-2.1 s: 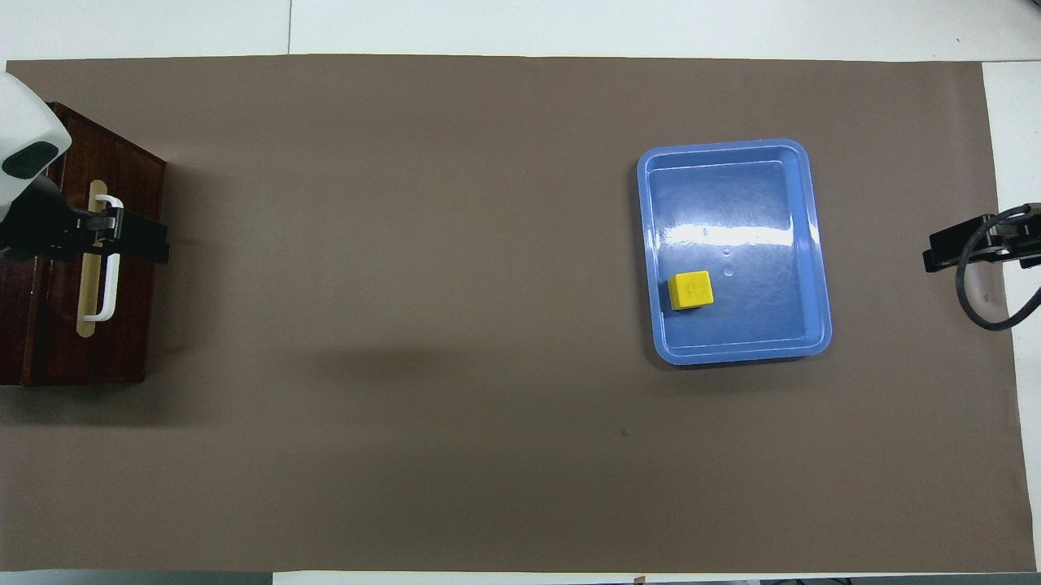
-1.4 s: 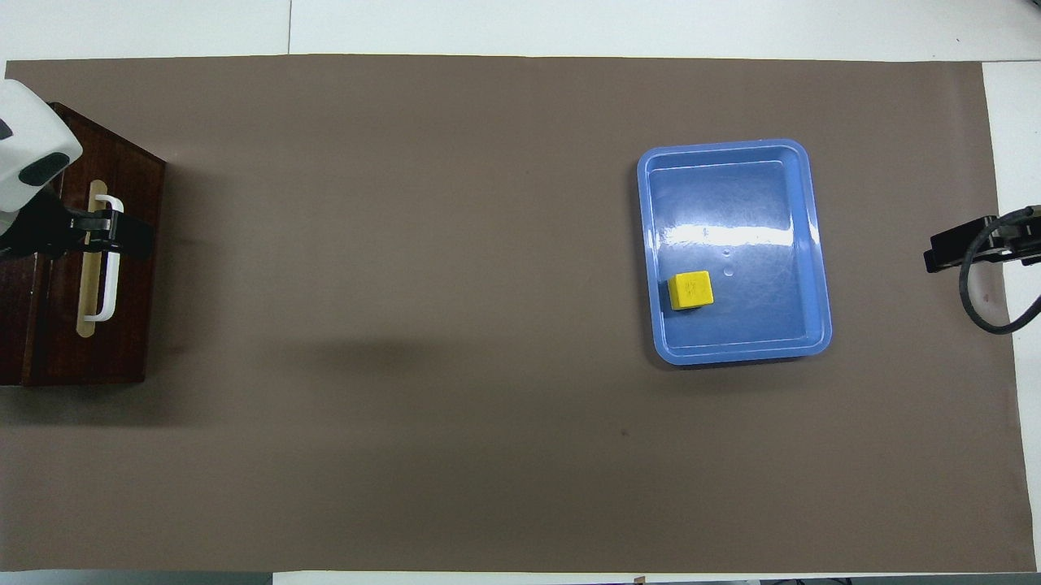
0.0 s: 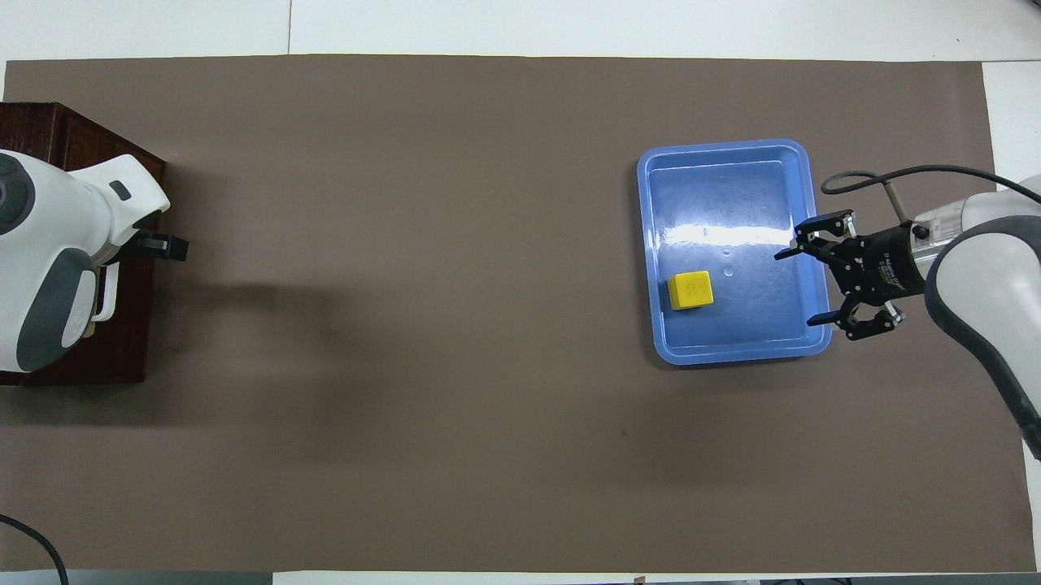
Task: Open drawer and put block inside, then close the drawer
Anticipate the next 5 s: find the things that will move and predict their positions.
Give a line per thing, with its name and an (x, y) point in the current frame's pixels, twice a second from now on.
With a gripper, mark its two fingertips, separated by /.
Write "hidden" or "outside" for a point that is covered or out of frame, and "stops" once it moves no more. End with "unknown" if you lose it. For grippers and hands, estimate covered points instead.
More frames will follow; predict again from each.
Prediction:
yellow block: (691, 289) (691, 289) (689, 288) (683, 285) (682, 284) (682, 284) (682, 284) (682, 283) (667, 266) (610, 238) (524, 240)
wooden drawer with white handle: (32, 253) (53, 252) (96, 251) (120, 252) (120, 252) hidden hidden (120, 252) stops
robot's left gripper: (160, 251)/(84, 240) (205, 236)/(131, 231) (266, 239)/(195, 234) (285, 244)/(214, 240) (295, 224)/(216, 235) (370, 250)/(294, 295) (379, 259)/(347, 336) (370, 252)/(365, 327) (377, 250)/(386, 321) (382, 249)/(391, 320) (411, 236)/(423, 306)
robot's right gripper: (780, 317)/(761, 256) (746, 314)/(734, 256) (717, 302)/(706, 245) (699, 300)/(689, 243) (703, 304)/(692, 248) (699, 306)/(688, 250) (697, 310)/(686, 254) (689, 297)/(683, 265) (687, 287)/(681, 254) (606, 251)/(595, 212) (533, 251)/(527, 211)

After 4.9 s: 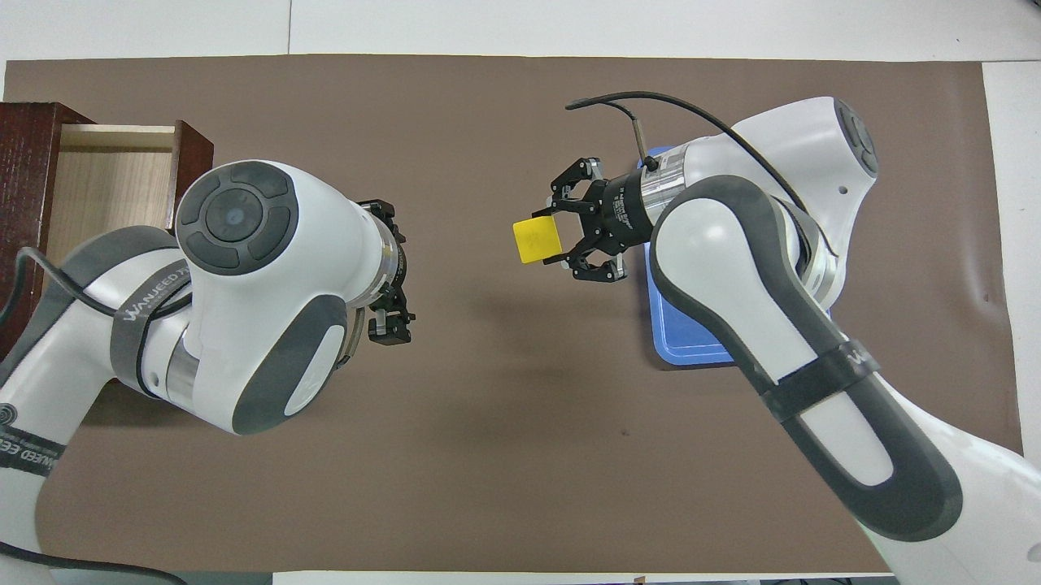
yellow block: (537, 240) (493, 241) (490, 242) (493, 241) (494, 245) (453, 246) (228, 242) (130, 246) (124, 278) (132, 288) (132, 288)
robot's left gripper: (398, 238)/(408, 309) (445, 220)/(462, 288) (454, 207)/(472, 275) (469, 219)/(482, 273) (469, 223)/(480, 264) (451, 223)/(459, 266) (197, 212)/(197, 262) (85, 226)/(87, 272) (99, 258)/(101, 300) (125, 215)/(120, 289) (198, 234)/(184, 301)
robot's right gripper: (539, 257)/(530, 218) (499, 261)/(495, 220) (498, 262)/(495, 221) (501, 262)/(497, 222) (502, 265)/(498, 225) (510, 270)/(508, 202) (512, 267)/(511, 197) (558, 250)/(558, 181) (710, 253)/(684, 183) (882, 267)/(815, 226) (1024, 264)/(933, 262)

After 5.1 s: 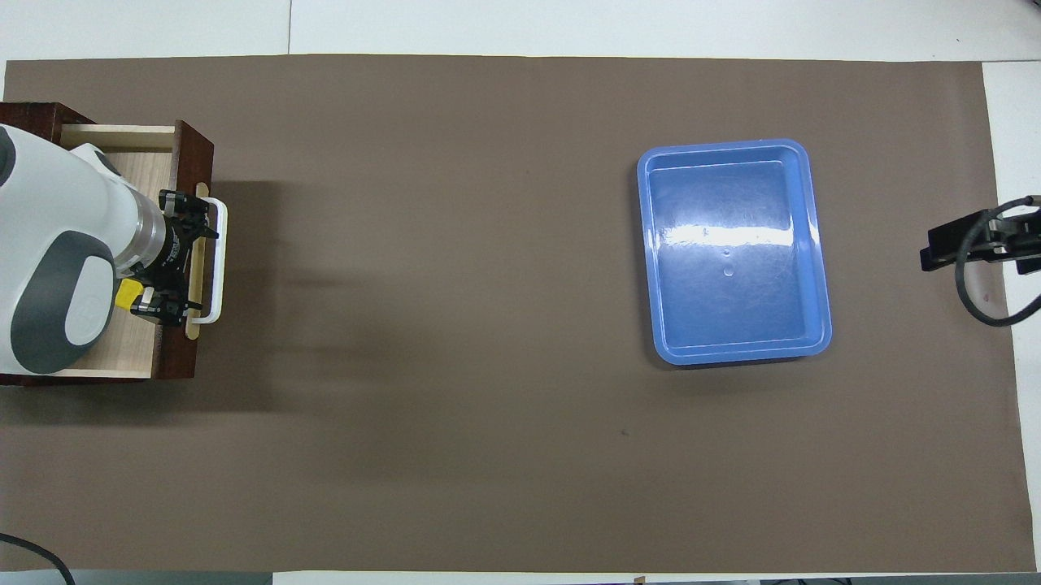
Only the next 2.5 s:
wooden drawer with white handle: (120, 252) (49, 252) (29, 253) stops
robot's left gripper: (186, 233)/(174, 300) (80, 231)/(69, 299) (83, 228)/(62, 295) (129, 241)/(72, 308) (150, 272)/(61, 302) (168, 278)/(78, 290)
robot's right gripper: (1036, 265)/(943, 267) (1032, 260)/(943, 264) (1017, 286)/(929, 284) (1020, 285)/(931, 283) (1022, 277)/(933, 275) (1024, 276)/(935, 273)

